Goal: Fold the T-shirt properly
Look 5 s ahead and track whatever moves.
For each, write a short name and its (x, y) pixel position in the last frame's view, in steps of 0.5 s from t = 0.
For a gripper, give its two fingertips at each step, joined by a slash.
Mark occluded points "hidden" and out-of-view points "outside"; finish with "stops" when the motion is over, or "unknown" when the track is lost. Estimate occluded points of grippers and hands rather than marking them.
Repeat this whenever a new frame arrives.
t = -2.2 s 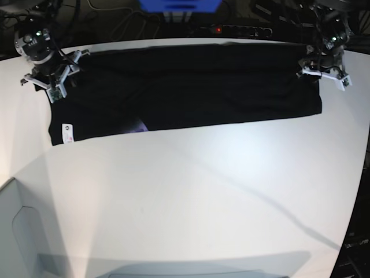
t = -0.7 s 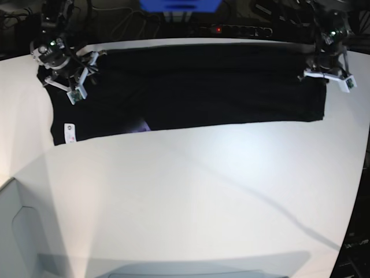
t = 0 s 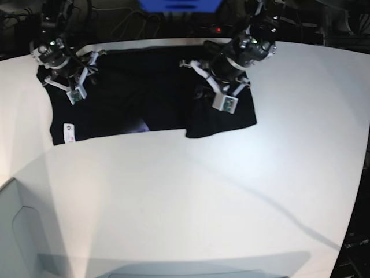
black T-shirt with orange print: (148, 93) (143, 92) (156, 93) (169, 94) (169, 95) (151, 97) (145, 99) (142, 100) stops
robot's left gripper: (199, 94)/(197, 93) (190, 89)/(188, 88) (307, 101)/(306, 102) (320, 77)/(319, 78) (279, 83)/(278, 83) (211, 92)/(210, 92) (170, 94)/(167, 94) (156, 99)/(154, 98) (150, 99)/(148, 98) (158, 116)/(138, 103) (253, 108)/(233, 107)
robot's right gripper: (96, 82)/(81, 89) (95, 85)/(80, 92) (98, 92)/(84, 98) (98, 92)/(84, 99) (98, 93)/(84, 99) (98, 93)/(84, 99) (98, 94)/(84, 101) (98, 94)/(84, 101) (98, 94)/(84, 101) (98, 94)/(84, 101) (94, 114)/(78, 121)

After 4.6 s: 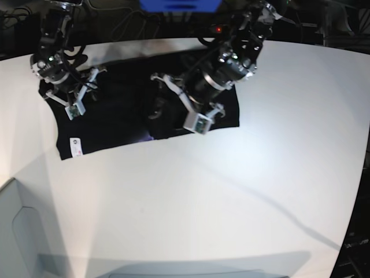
black T-shirt with orange print: (140, 100) (140, 100) (140, 100) (140, 100) (140, 100) (141, 100) (143, 100) (145, 99) (152, 99) (172, 97) (188, 97)
robot's left gripper: (174, 125)/(152, 114) (269, 112)/(249, 114) (283, 104)/(266, 109) (260, 109)/(244, 114) (251, 126)/(235, 132) (245, 143)/(228, 148) (274, 114)/(258, 122) (242, 116)/(227, 123) (238, 126)/(224, 134) (239, 126)/(225, 134) (279, 117)/(264, 125)
robot's right gripper: (98, 96)/(84, 102) (98, 117)/(81, 125) (170, 110)/(155, 122) (120, 100)/(105, 107) (64, 134)/(48, 134) (70, 118)/(56, 118) (70, 116)/(67, 116) (75, 115)/(73, 116) (92, 130)/(88, 130) (198, 102)/(195, 105) (193, 101)/(191, 104)

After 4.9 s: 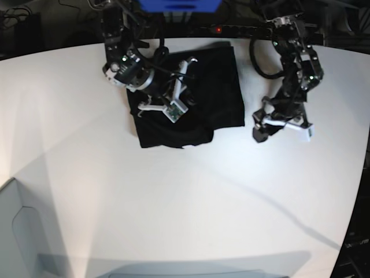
black T-shirt with orange print: (186, 97) (194, 98) (201, 98) (211, 95) (220, 93) stops
robot's left gripper: (271, 130)/(257, 139) (258, 97)/(244, 105) (253, 100)/(238, 107) (304, 94)/(292, 105) (323, 89)/(314, 103) (333, 84)/(325, 98) (338, 85)/(331, 99) (338, 82)/(330, 96) stops
robot's right gripper: (193, 101)/(191, 103) (201, 102)/(199, 104) (221, 99)/(219, 102) (240, 91)/(238, 94) (256, 74)/(247, 94) (215, 109)/(200, 127) (228, 51)/(222, 72) (240, 78)/(232, 99) (242, 87)/(234, 107) (248, 45)/(246, 65) (249, 67)/(245, 89)

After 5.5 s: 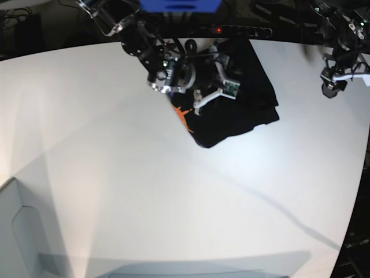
robot's left gripper: (337, 80)/(329, 94) (337, 80)/(329, 94) (338, 80)/(330, 94) (338, 81)/(330, 95) (334, 91)/(328, 103) (284, 88)/(273, 99) (256, 94)/(256, 95) (288, 83)/(288, 83) (266, 82)/(261, 85) (260, 88)/(250, 94) (250, 91)/(250, 91)
robot's right gripper: (239, 71)/(233, 90) (235, 28)/(236, 48) (234, 83)/(228, 105) (219, 55)/(212, 74) (222, 61)/(217, 82) (212, 83)/(202, 103) (211, 82)/(202, 102) stops

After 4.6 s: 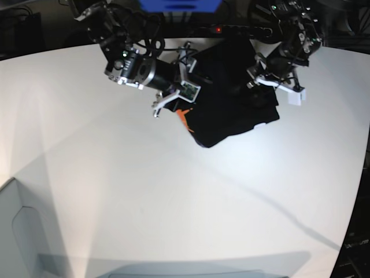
black T-shirt with orange print: (220, 93) (221, 92) (234, 90) (249, 85) (255, 80) (257, 77) (256, 78) (251, 85) (249, 87) stops
robot's left gripper: (256, 90)/(246, 96) (251, 91)/(251, 91) (282, 82)/(282, 82) (286, 72)/(286, 72) (283, 62)/(283, 62) (286, 56)/(285, 56) (284, 55)/(284, 55) (289, 57)/(277, 67) (304, 63)/(294, 75) (292, 58)/(282, 71) (281, 69)/(280, 71)
robot's right gripper: (209, 81)/(200, 100) (209, 81)/(200, 100) (210, 82)/(201, 102) (214, 87)/(204, 106) (237, 100)/(229, 113) (245, 94)/(243, 99) (245, 98)/(242, 103) (227, 113)/(224, 117) (227, 119)/(224, 124) (225, 124)/(221, 129) (204, 137)/(200, 142)

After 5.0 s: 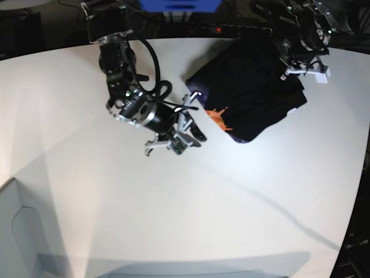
black T-shirt with orange print: (247, 88) (205, 108) (149, 118) (140, 129) (142, 130) (138, 125) (123, 112) stops
robot's left gripper: (281, 69)/(280, 71) (240, 118)/(237, 117) (163, 156)/(161, 154) (157, 164)/(155, 162) (160, 164)/(158, 161) (144, 160)/(144, 157) (121, 170)/(124, 147) (179, 245)/(163, 219) (321, 151)/(297, 143) (334, 47)/(334, 47) outside
robot's right gripper: (204, 137)/(200, 142) (143, 161)/(138, 164) (77, 148)/(72, 149) (99, 129)/(94, 130) (103, 136)/(98, 136) (46, 142)/(42, 142) (45, 124)/(40, 123) (55, 115)/(50, 115) (60, 95)/(55, 95) (56, 28)/(52, 28) (92, 3)/(88, 4)

